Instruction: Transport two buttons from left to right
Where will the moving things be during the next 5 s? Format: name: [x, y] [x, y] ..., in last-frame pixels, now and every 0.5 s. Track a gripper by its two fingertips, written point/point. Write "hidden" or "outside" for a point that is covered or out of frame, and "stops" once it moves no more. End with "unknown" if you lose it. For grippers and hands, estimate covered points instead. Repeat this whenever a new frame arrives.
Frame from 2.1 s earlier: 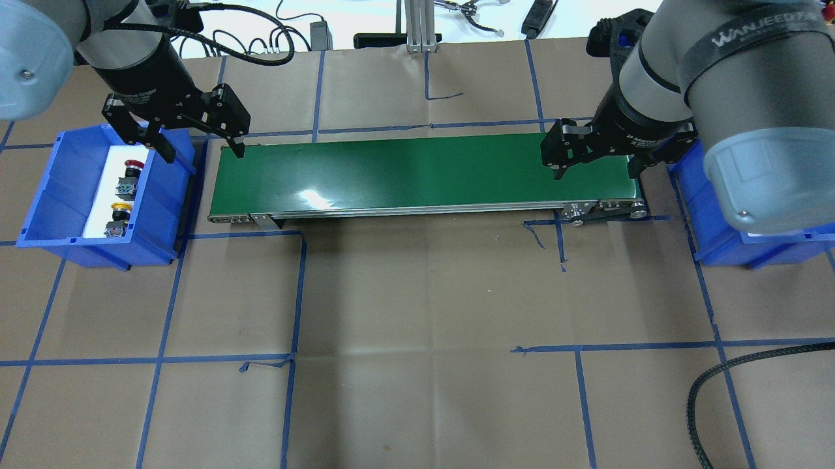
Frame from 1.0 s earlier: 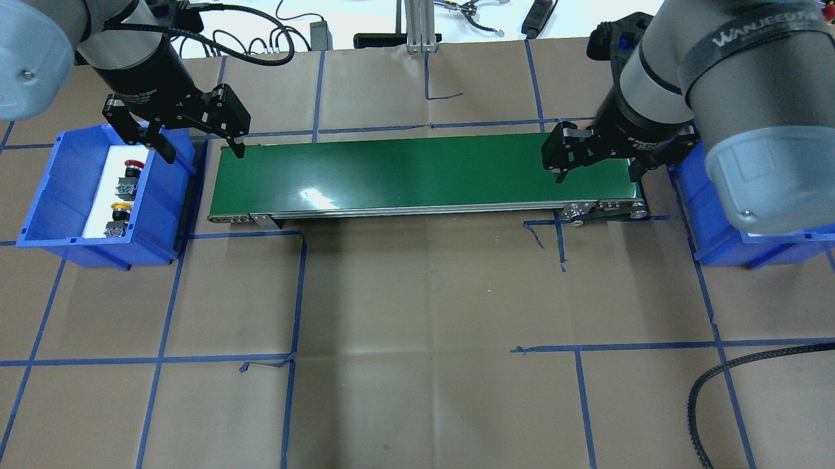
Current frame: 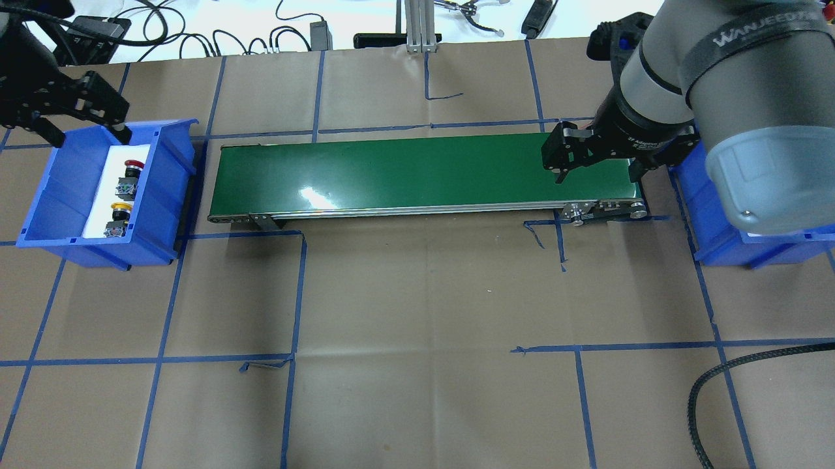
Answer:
yellow-capped push button: [117, 219] [117, 219] [117, 219] [117, 219] [117, 219] [117, 219] [117, 219] [116, 219] [110, 216] [85, 199] [73, 168]
robot's left gripper: [54, 143]/[116, 140] outside/[55, 151] [9, 163]/[60, 163] [44, 185]/[92, 184] [73, 207]/[118, 207] [85, 215]/[128, 214] [93, 218]/[135, 217] [100, 221]/[137, 220] [108, 219]/[127, 218] [75, 191]/[94, 190] [52, 162]/[73, 162]

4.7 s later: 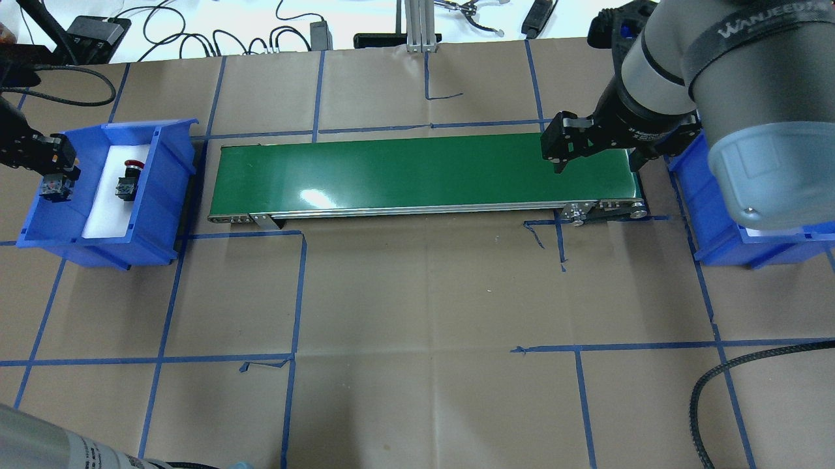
yellow-capped push button: [57, 180] [85, 160] [130, 150] [220, 163] [261, 175] [269, 181] [282, 181] [294, 180] [308, 180] [321, 179] [333, 179]
robot's left gripper: [57, 177]/[77, 177] [74, 150]/[95, 151] [160, 141]/[182, 141] [238, 159]/[259, 158] [258, 174]/[277, 173] [258, 176]/[278, 176] [230, 151]/[276, 149] [198, 118]/[250, 116] [140, 109]/[193, 105] [62, 127]/[114, 124] [57, 145]/[104, 143]

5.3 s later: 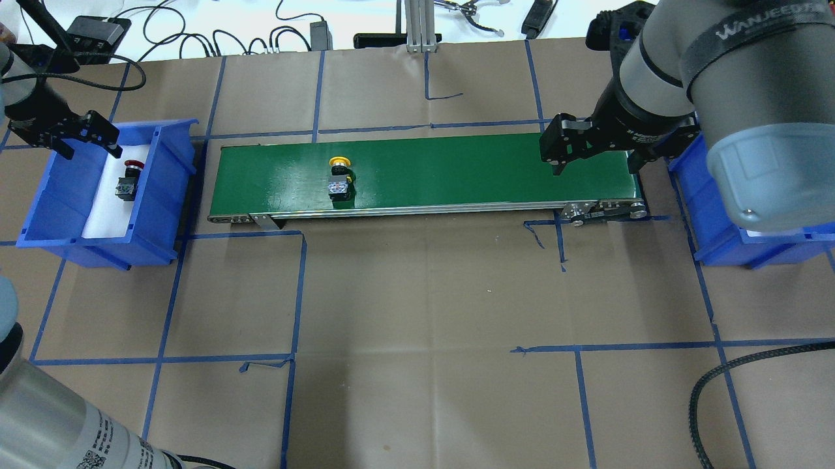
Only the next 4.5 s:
yellow-capped push button: [341, 179] [353, 177] [365, 177] [376, 177] [390, 176] [402, 176] [413, 176] [422, 175] [438, 175] [450, 173]
red-capped push button: [129, 180] [129, 180] [129, 180] [126, 176] [100, 152] [103, 138] [121, 126] [179, 128] [243, 163] [246, 170]
robot's left gripper: [71, 155]/[116, 153] [101, 179]/[143, 178] [112, 188]/[151, 187] [120, 183]/[139, 183] [94, 160]/[114, 160] [62, 141]/[84, 141] [116, 131]/[139, 129] [204, 141]/[226, 137] [235, 169]/[256, 165] [241, 179]/[261, 175]

